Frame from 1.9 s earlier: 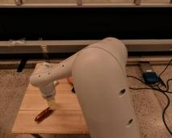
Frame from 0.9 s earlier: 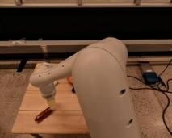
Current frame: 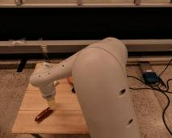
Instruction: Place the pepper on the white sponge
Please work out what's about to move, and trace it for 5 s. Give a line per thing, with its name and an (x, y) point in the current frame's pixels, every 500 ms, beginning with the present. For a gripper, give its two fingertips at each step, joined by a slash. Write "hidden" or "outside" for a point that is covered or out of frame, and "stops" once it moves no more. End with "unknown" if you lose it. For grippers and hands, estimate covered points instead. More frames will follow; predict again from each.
robot's right gripper: (53, 111)/(49, 97) (53, 111)/(49, 97) (53, 111)/(49, 97) (53, 111)/(49, 97) (53, 111)/(49, 97) (53, 111)/(49, 97) (52, 113)/(44, 103) (51, 116)/(42, 106) (50, 118)/(41, 108) (51, 118)/(42, 110) (48, 116)/(46, 114)

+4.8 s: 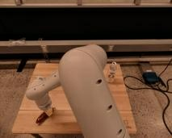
dark red pepper: (45, 116) (46, 109) (48, 101) (49, 94) (50, 87) (50, 82) (50, 80) hidden hidden hidden hidden
robot's right gripper: (49, 117)/(44, 113) (48, 114)/(47, 112) (49, 103)/(48, 102) (50, 93)/(49, 92) (51, 87)/(50, 86) (51, 80)/(50, 79) (52, 80)/(49, 77) (54, 83)/(48, 74) (56, 82)/(48, 72) (56, 83)/(49, 73) (55, 84)/(46, 74)

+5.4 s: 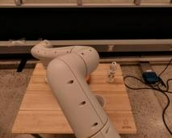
dark red pepper: hidden hidden hidden hidden hidden hidden hidden (54, 77) (52, 78) (51, 80) (50, 80)
robot's right gripper: (57, 82)/(48, 71) (60, 78)/(52, 68) (61, 79)/(54, 69) (62, 78)/(56, 69) (62, 77)/(58, 72) (61, 75)/(60, 74) (59, 73)/(59, 73) (54, 78)/(54, 77) (51, 79)/(50, 79) (51, 82)/(48, 80) (53, 85)/(45, 77)

